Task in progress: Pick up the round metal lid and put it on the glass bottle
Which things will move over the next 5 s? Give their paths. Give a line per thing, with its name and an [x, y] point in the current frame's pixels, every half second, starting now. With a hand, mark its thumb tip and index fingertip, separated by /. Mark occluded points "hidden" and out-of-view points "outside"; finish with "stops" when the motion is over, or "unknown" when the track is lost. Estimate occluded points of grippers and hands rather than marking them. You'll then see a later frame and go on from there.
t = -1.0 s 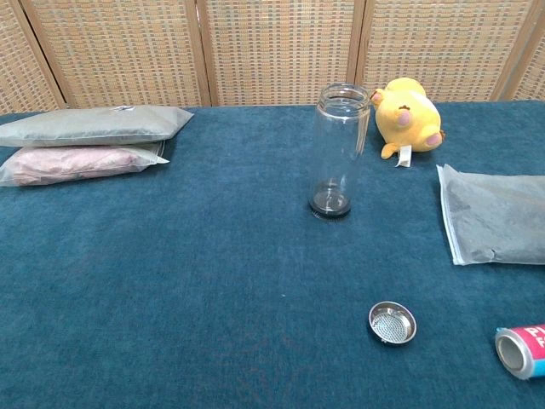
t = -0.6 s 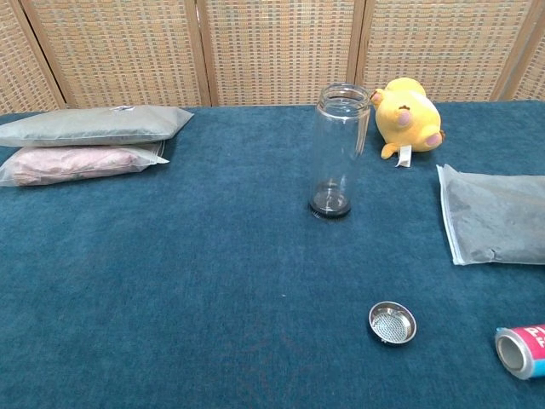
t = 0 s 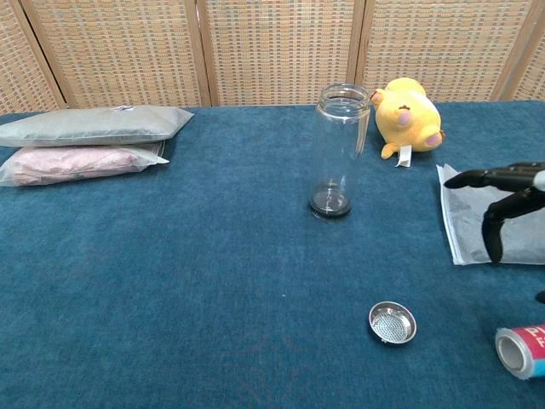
round metal strainer lid: [393, 323] [393, 323] [393, 323] [393, 324] [389, 322] [414, 298] [472, 201] [440, 95] [365, 68] [347, 81] [346, 93]
silver and black robot hand: [537, 297]/[496, 259] [436, 307]/[411, 286] [403, 325]/[390, 310] [396, 326]/[384, 313] [390, 323]/[383, 313] [418, 288]/[415, 282] [473, 188]/[470, 182] [443, 80]/[441, 74] [367, 52]/[365, 47] [348, 65]/[346, 60] [349, 82]/[333, 58]

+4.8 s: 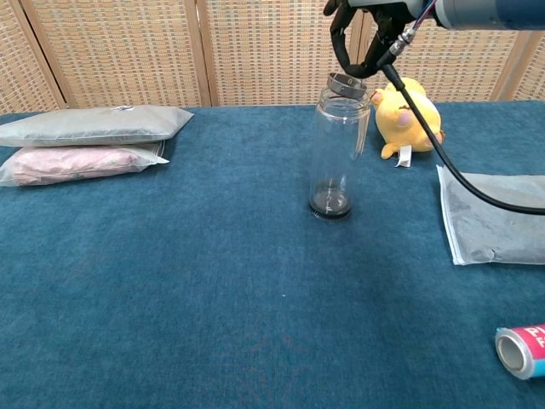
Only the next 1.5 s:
round metal strainer lid: [347, 86] [344, 103] stops
silver and black robot hand: [348, 70]/[346, 66] [351, 100]/[315, 48] [359, 87]/[312, 8] [477, 66]/[439, 0]

